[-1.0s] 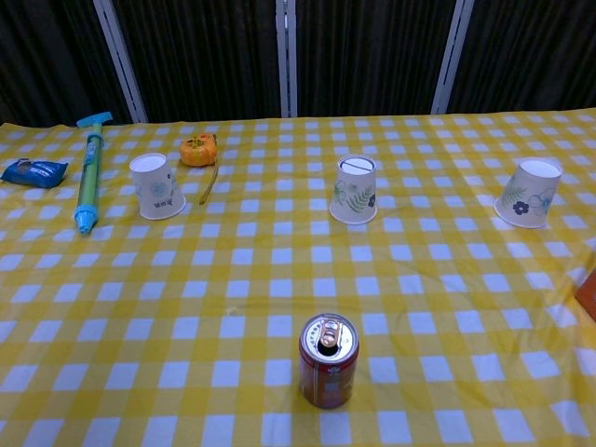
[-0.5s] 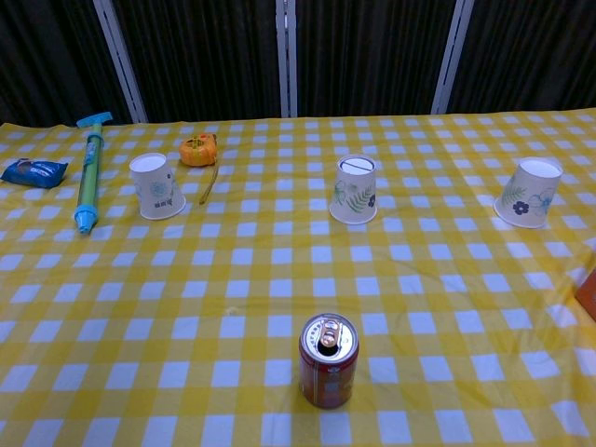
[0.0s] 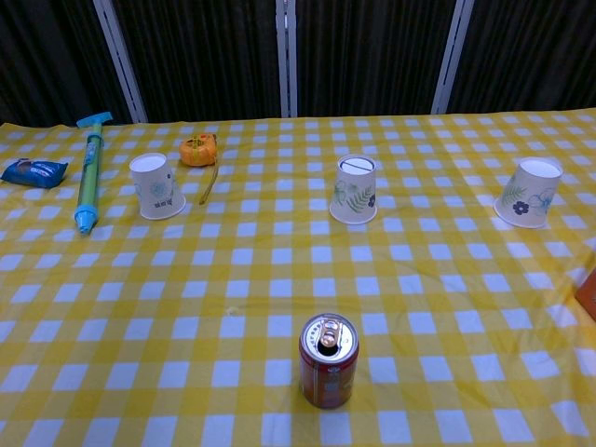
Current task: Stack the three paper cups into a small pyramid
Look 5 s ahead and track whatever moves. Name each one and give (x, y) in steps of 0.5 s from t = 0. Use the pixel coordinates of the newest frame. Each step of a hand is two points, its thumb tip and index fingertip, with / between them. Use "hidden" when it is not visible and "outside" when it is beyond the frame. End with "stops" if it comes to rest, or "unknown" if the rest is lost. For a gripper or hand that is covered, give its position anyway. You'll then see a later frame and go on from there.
white paper cup with blue flowers and lettering: (157, 187) (157, 187) (157, 187) (157, 187) (156, 189) (211, 156) (279, 172) (298, 184) (305, 190) stops
left robot hand: outside outside (69, 168)/(90, 103) (128, 182)/(153, 142) (140, 184)/(157, 155) (192, 150)/(208, 114) (262, 168)/(277, 135) (280, 178)/(294, 141) (273, 176)/(291, 121) (224, 162)/(245, 91) outside

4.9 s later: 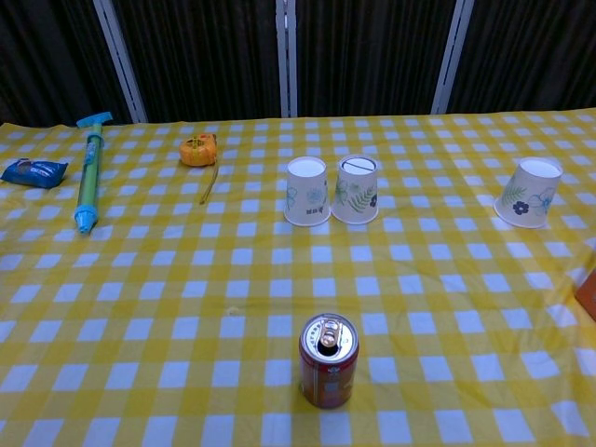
white paper cup with dark flower and fern: (528, 193) (528, 193) (528, 193) (528, 193) (527, 192) (465, 142) (375, 103) (339, 130) (343, 136) stops
right robot hand: outside (594, 149)/(567, 100) (563, 170)/(537, 121) (556, 186)/(533, 146) (545, 183)/(527, 156) (485, 135)/(468, 98) (395, 94)/(376, 56) (355, 122)/(340, 81) (357, 128)/(342, 88) (359, 132)/(334, 78) (419, 143)/(392, 74)

